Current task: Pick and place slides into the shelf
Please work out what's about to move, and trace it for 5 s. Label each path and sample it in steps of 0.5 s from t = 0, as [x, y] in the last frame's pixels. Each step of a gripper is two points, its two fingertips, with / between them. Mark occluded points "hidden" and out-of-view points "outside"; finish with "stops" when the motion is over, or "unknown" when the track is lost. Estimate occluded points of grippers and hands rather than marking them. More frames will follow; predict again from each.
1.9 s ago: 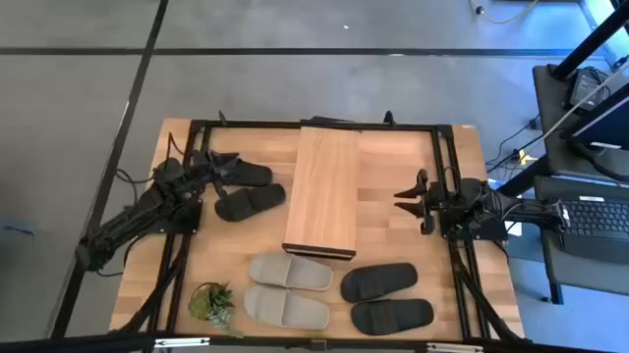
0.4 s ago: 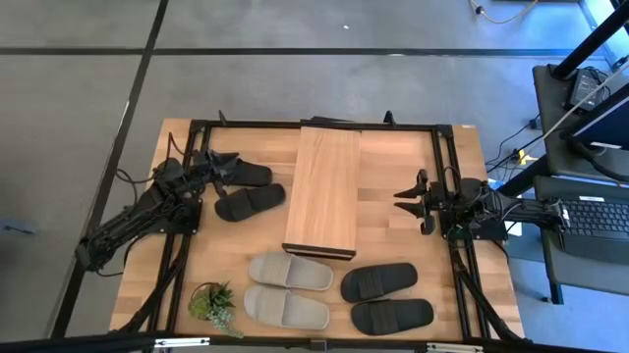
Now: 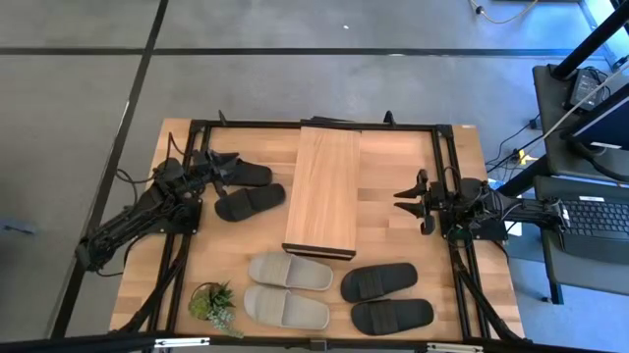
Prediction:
robot's right gripper: [394, 203]/[394, 196] [394, 203]/[394, 196] [394, 203]/[394, 196] [394, 203]/[394, 196] [394, 203]/[394, 196] [395, 202]/[394, 197] [396, 205]/[394, 200] [395, 205]/[394, 198] [386, 213]/[384, 205] [378, 261]/[375, 253] [385, 269]/[384, 261]

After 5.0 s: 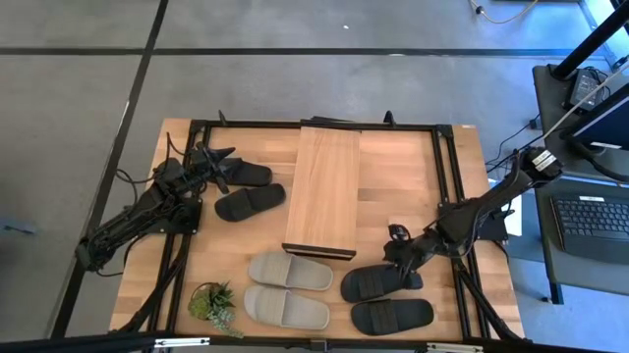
black slide sandal: [378, 281] [378, 281] [378, 281] [379, 277] [389, 263] [395, 245] [387, 217] [373, 198] [366, 183] [352, 174] [349, 173]
robot's right gripper: [385, 269]/[384, 261] [379, 267]/[377, 259] [374, 268]/[372, 262] [373, 265]/[373, 264] [387, 256]/[387, 256] [398, 231]/[398, 231] [393, 203]/[393, 203] [377, 186]/[377, 186] [368, 171]/[368, 171] [355, 163]/[355, 163] [352, 160]/[352, 158]

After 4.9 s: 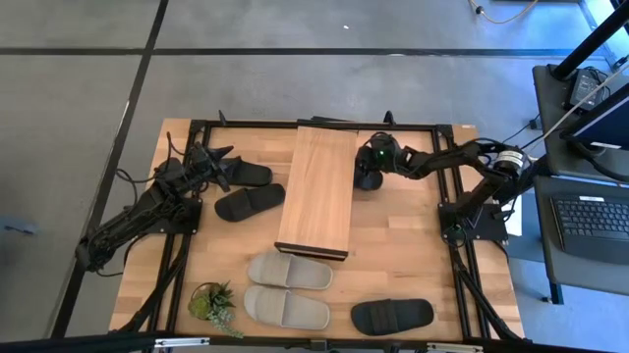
black slide sandal: [349, 174] [350, 172] [350, 172] [350, 172] [349, 171] [342, 170] [336, 168] stops
robot's right gripper: [351, 162]/[351, 161] [351, 159]/[353, 154] [355, 165]/[360, 155] [380, 176]/[385, 165] [388, 189]/[393, 178] [373, 182]/[377, 171] [366, 180]/[370, 169] [376, 195]/[380, 183] [383, 246]/[385, 233] [401, 287]/[400, 274] [394, 299]/[388, 284]

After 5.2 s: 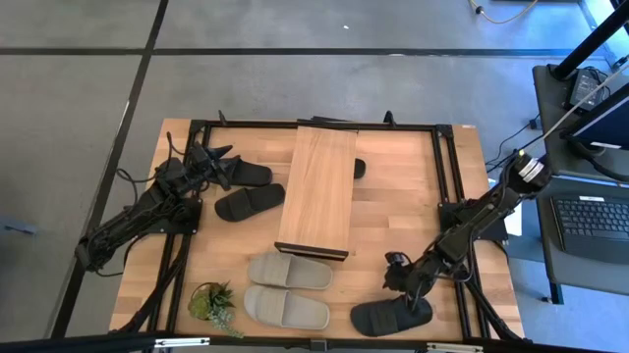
robot's right gripper: [390, 304]/[383, 289] [384, 304]/[377, 289] [384, 305]/[376, 290] [382, 300]/[379, 295] [380, 296]/[380, 296] [383, 276]/[383, 276] [384, 244]/[384, 244] [384, 227]/[384, 227] [385, 222]/[385, 222] [382, 218]/[382, 217] [383, 238]/[383, 238]

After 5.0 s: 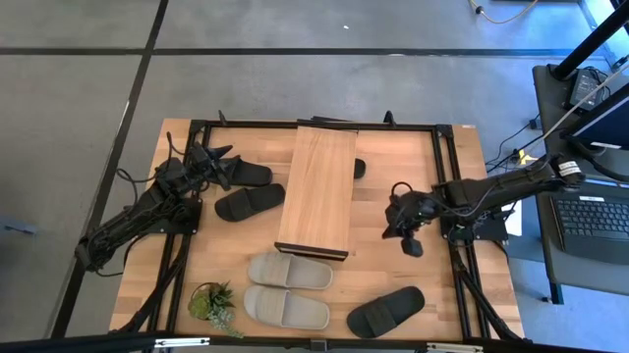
black slide sandal: [385, 313] [385, 313] [385, 313] [385, 313] [384, 314] [383, 315] [385, 305] [387, 295] [383, 268] [377, 228] [366, 202]
robot's right gripper: [383, 238]/[383, 238] [384, 251]/[383, 249] [391, 262]/[384, 248] [399, 293]/[389, 276] [387, 307]/[378, 290] [380, 311]/[372, 298] [376, 305]/[376, 304] [380, 297]/[380, 297] [382, 249]/[382, 248] [375, 207]/[375, 207] [359, 188]/[359, 187]

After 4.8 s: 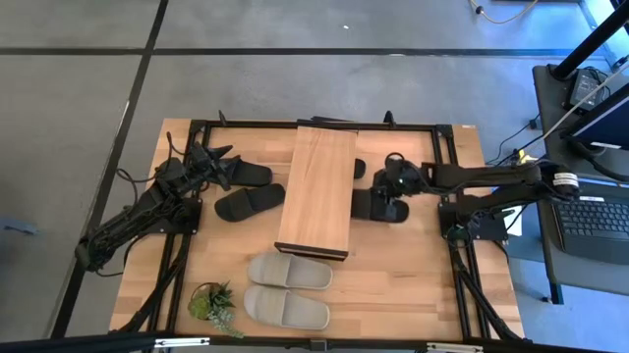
black slide sandal: [374, 205] [355, 198] [339, 193] [334, 193] stops
robot's left gripper: [233, 147]/[240, 156] [233, 147]/[240, 156] [233, 147]/[240, 156] [233, 147]/[240, 156] [233, 147]/[240, 156] [233, 147]/[240, 156] [235, 149]/[241, 158] [246, 171]/[246, 183] [244, 191]/[241, 205] [248, 200]/[246, 213] [261, 227]/[259, 239]
robot's right gripper: [368, 192]/[368, 191] [348, 183]/[348, 182] [333, 179]/[333, 179] [331, 180]/[331, 176] [335, 178]/[336, 173] [358, 186]/[359, 180] [367, 231]/[367, 225] [362, 263]/[360, 256] [363, 268]/[360, 261] [358, 254]/[356, 247] [359, 254]/[358, 248]

